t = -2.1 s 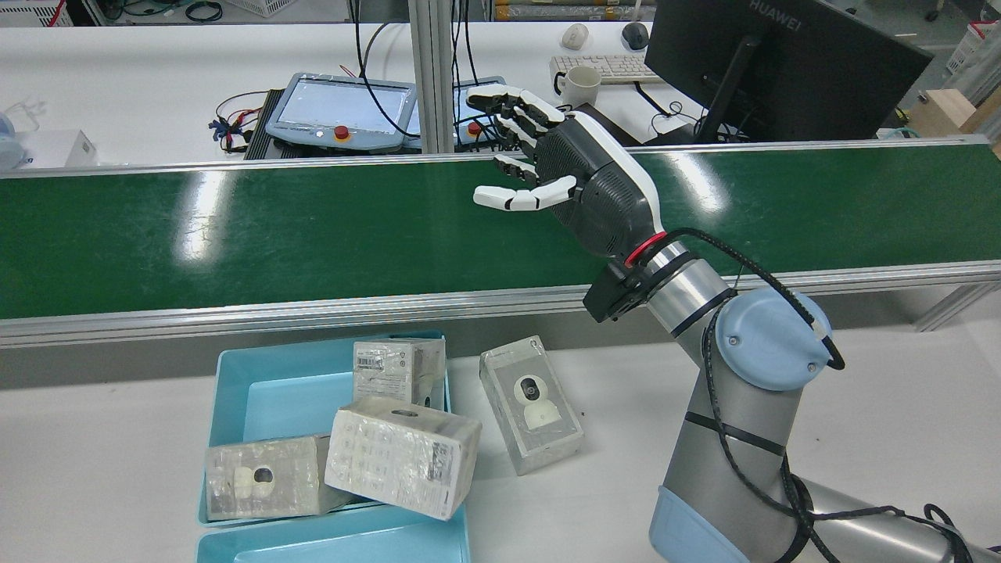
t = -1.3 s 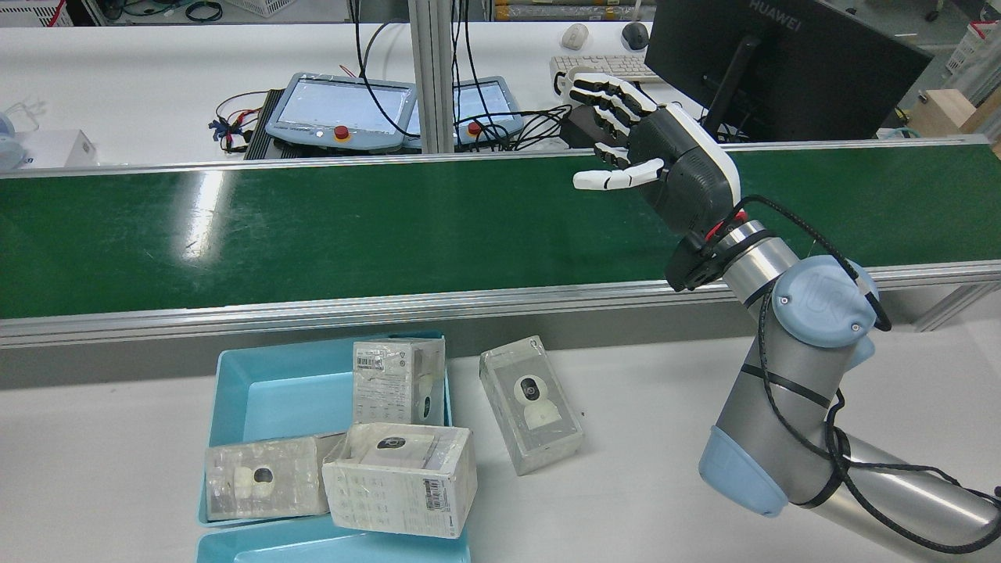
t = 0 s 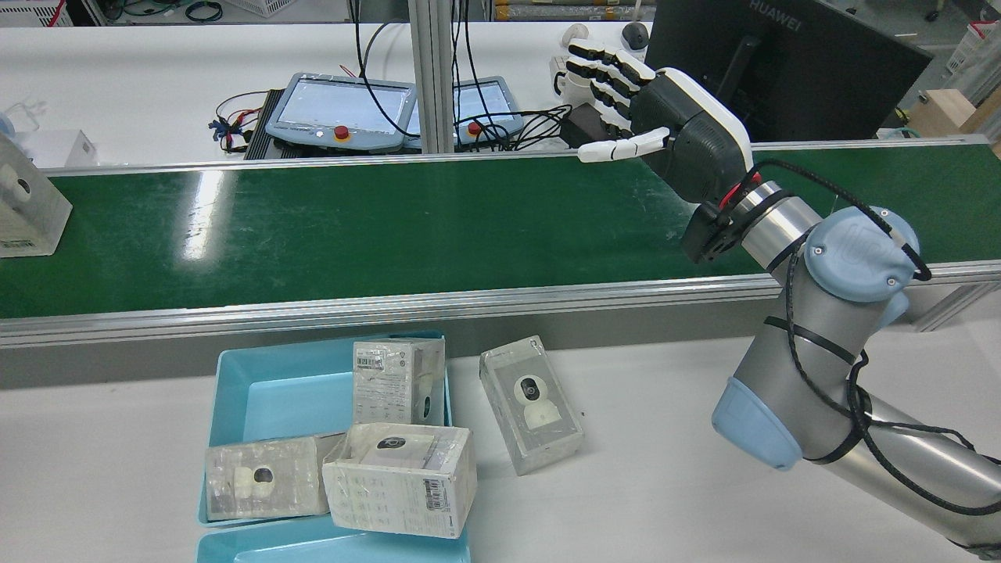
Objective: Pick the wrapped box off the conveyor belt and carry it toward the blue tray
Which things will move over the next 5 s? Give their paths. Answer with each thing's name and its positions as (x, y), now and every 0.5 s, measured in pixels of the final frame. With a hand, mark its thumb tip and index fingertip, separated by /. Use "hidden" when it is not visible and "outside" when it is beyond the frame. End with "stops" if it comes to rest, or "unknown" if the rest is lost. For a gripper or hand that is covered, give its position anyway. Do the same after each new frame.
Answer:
white wrapped box: (13, 192) (31, 188) (50, 185) (77, 183) (106, 181) (137, 180) (169, 178) (200, 177) (231, 175) (262, 175) (292, 174)
black and white robot hand: (580, 153)/(569, 47) (597, 151)/(591, 57) (601, 150)/(596, 62) (600, 152)/(594, 66) (597, 154)/(591, 71) (593, 157)/(588, 74) (591, 158)/(585, 78) (583, 162)/(577, 80) (581, 160)/(579, 64) stops

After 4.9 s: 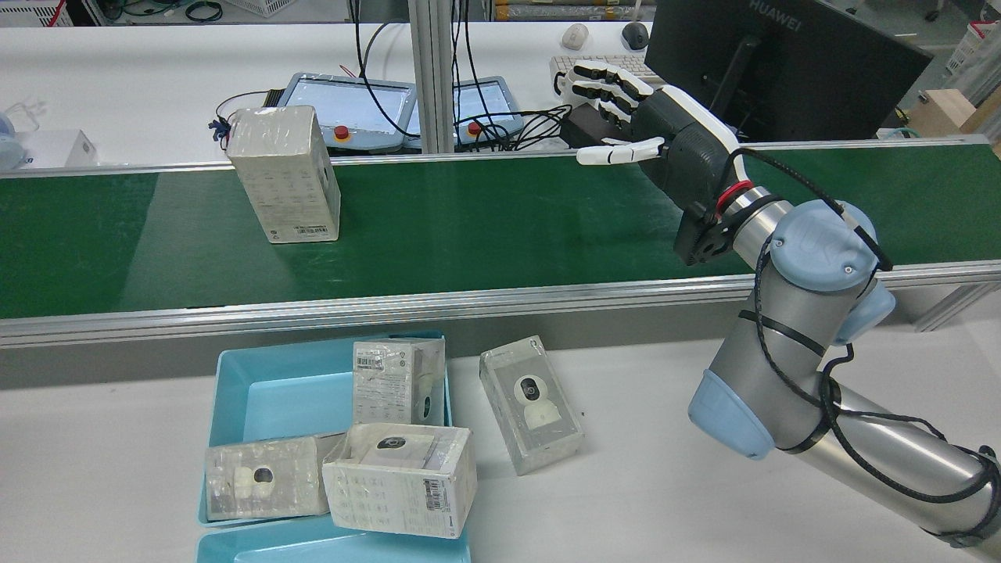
white wrapped box: (285, 174) (314, 174) (343, 172) (374, 171) (404, 169) (434, 168) (464, 167) (494, 166) (524, 166) (541, 166) (520, 184)
black and white robot hand: (579, 156)/(574, 67) (580, 156)/(574, 69) (576, 155)/(571, 70) (564, 149)/(559, 64) (550, 146)/(546, 64) (542, 150)/(539, 71) (538, 155)/(535, 80) (533, 161)/(530, 89) (530, 165)/(527, 98) (530, 164)/(531, 104) (509, 178)/(511, 117)

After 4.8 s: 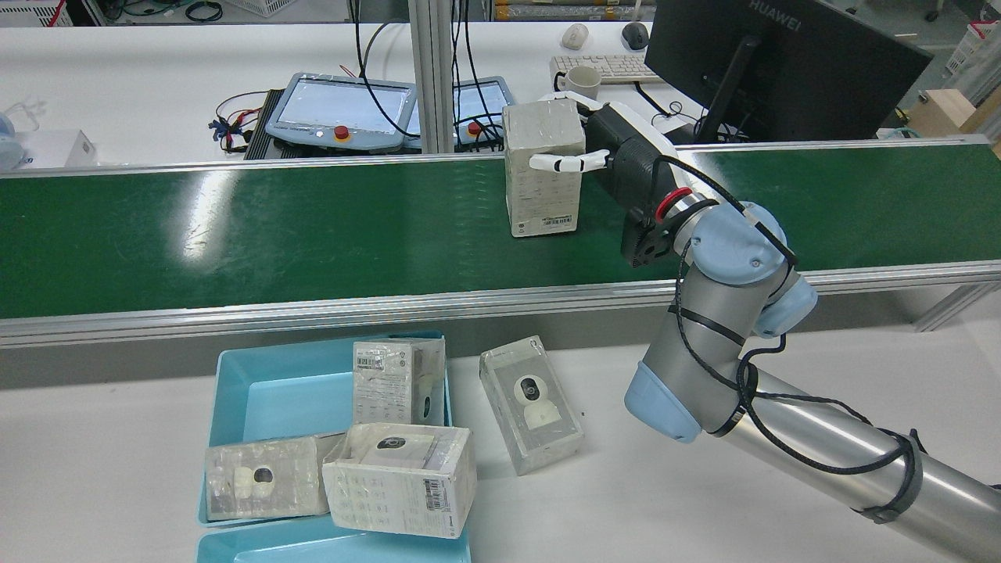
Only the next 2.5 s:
white wrapped box: (544, 167) (492, 203) (440, 238) (395, 287) (374, 334) (372, 336)
black and white robot hand: (532, 161)/(535, 105) (483, 198)/(483, 132) (433, 235)/(431, 159) (387, 285)/(383, 203) (357, 330)/(351, 248) (352, 324)/(339, 244)

